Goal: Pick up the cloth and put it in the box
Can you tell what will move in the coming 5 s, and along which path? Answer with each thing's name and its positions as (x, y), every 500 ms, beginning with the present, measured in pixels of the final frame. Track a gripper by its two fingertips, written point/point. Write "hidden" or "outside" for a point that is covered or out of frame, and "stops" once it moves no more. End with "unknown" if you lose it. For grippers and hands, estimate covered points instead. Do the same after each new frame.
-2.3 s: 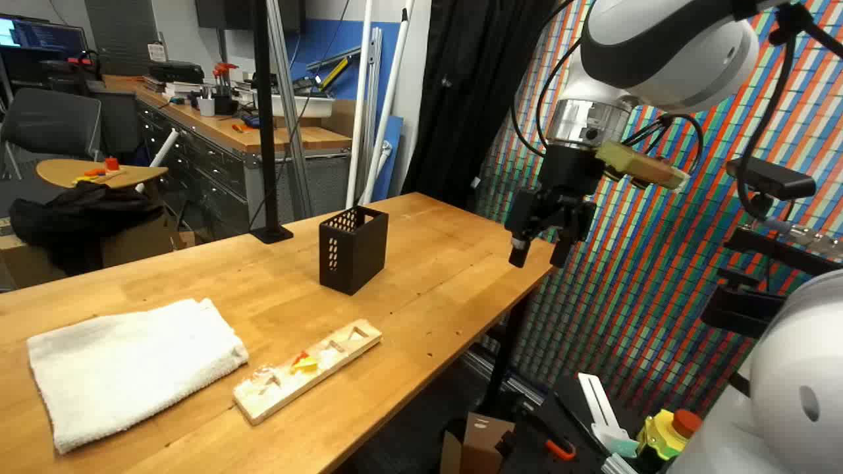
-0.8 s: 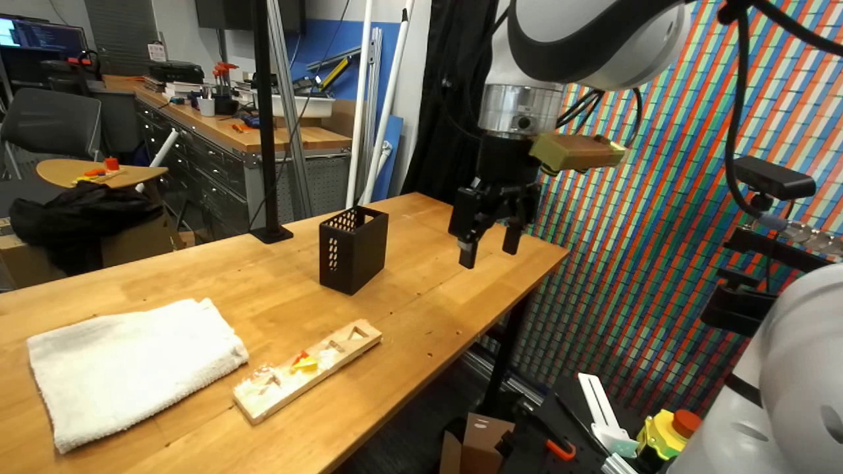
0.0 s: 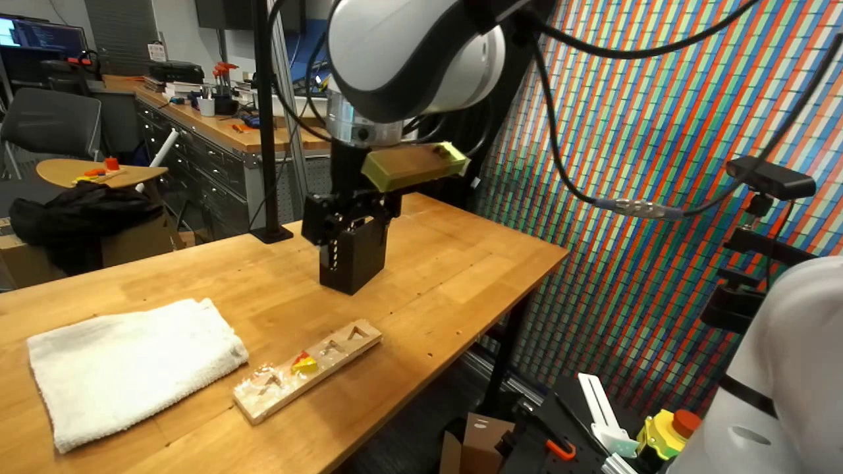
white cloth: (129, 367) (129, 367) (129, 367) (129, 367) (128, 369) (127, 374) (132, 372) (148, 348) (184, 284) (220, 219) (302, 178)
gripper: (375, 242)/(329, 262) (300, 245)/(252, 271) (245, 267)/(191, 295) (208, 307)/(145, 336) (185, 342)/(115, 373) (174, 367)/(120, 393) (151, 381)/(138, 387) (160, 370)/(158, 371) (174, 308)/(172, 309) (223, 221)/(221, 221) (309, 173)/(308, 173)

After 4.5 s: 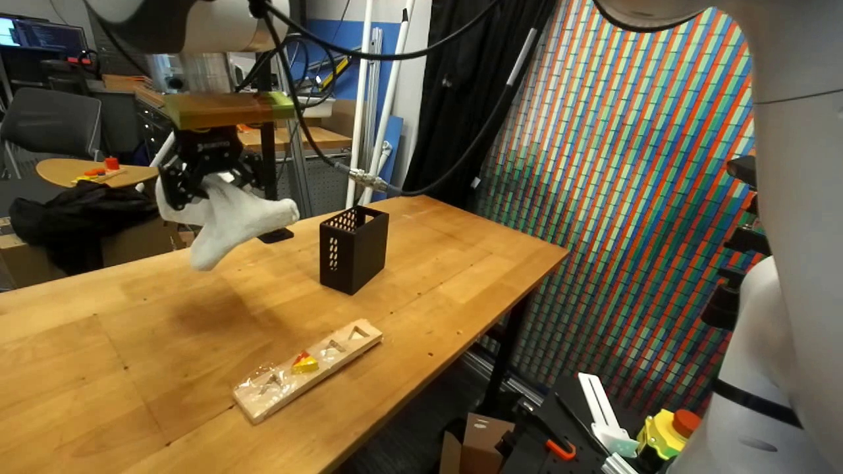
white cloth: (223, 215) (307, 175) (349, 181) (356, 202) (353, 210) (349, 213) (348, 213) (350, 211) (353, 208) (356, 209) (361, 213)
gripper: (229, 216)/(227, 216) (314, 172)/(313, 172) (355, 182)/(354, 182) (360, 210)/(359, 210) (347, 233)/(347, 233) (345, 238)/(345, 238) (342, 241)/(342, 242) (350, 238)/(341, 241) (362, 227)/(350, 233) (356, 212)/(349, 216) (362, 211)/(357, 214)

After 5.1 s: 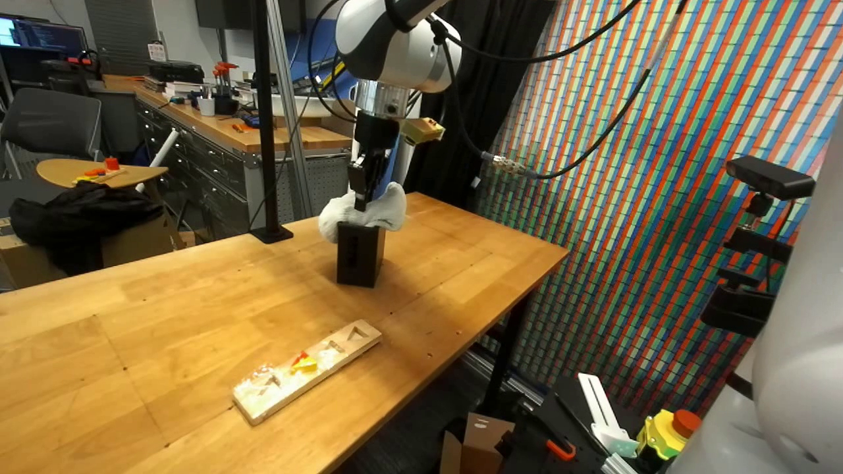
white cloth: (362, 213) (362, 213) (362, 213) (362, 213) (362, 213) (357, 217) (356, 223) (355, 229) stops
gripper: (367, 206)/(361, 210) (388, 184)/(381, 191) (387, 178)/(387, 178) (379, 183)/(378, 184) (369, 206)/(368, 206) (360, 219)/(360, 219) (360, 238)/(359, 239) (357, 244)/(356, 245) (354, 234)/(354, 234) (358, 203)/(357, 204) (339, 168)/(338, 168)

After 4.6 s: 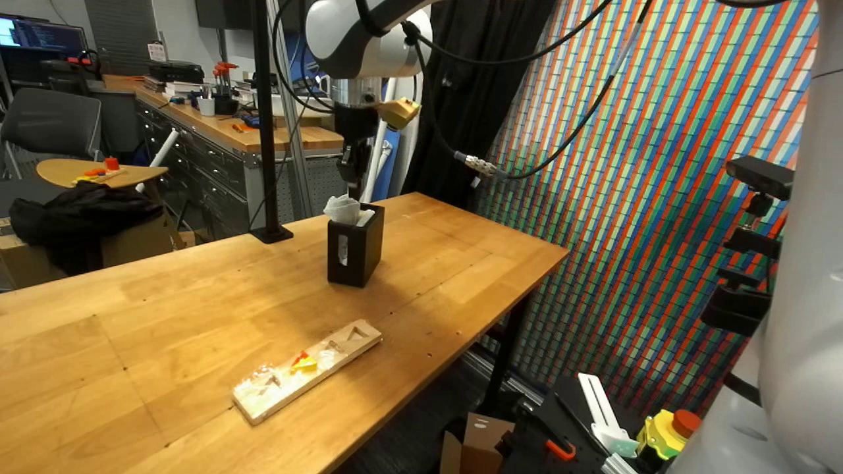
gripper: (356, 195)/(356, 195) (334, 166)/(334, 166) (329, 183)/(328, 184) (338, 194)/(337, 195) (344, 206)/(343, 206) (344, 206)/(344, 207) (347, 208)/(347, 208) (351, 216)/(351, 217) (354, 227)/(353, 227) (353, 237)/(353, 238) (357, 242)/(356, 242)

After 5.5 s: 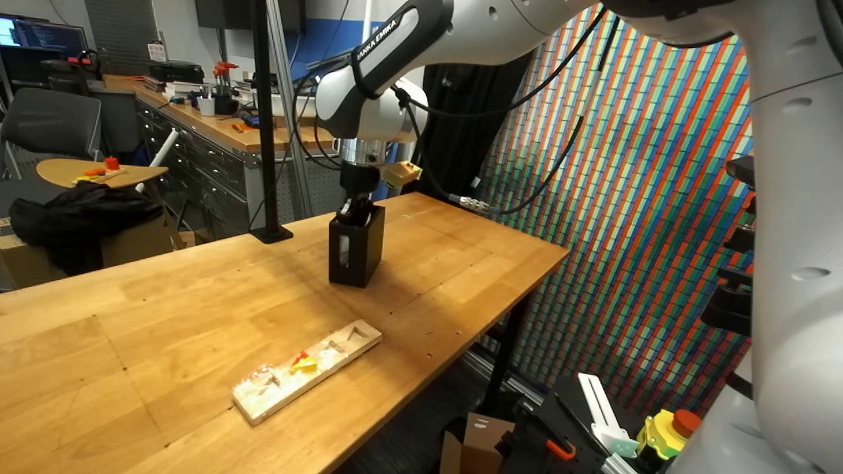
gripper: (353, 246)/(353, 246) (352, 233)/(351, 234) (354, 215)/(353, 216) (350, 210)/(350, 211) (349, 213)/(348, 214) (350, 223)/(349, 223) (357, 238)/(357, 238) (363, 248)/(362, 248) (359, 253)/(358, 254) (358, 253)/(358, 253) (360, 232)/(359, 233)

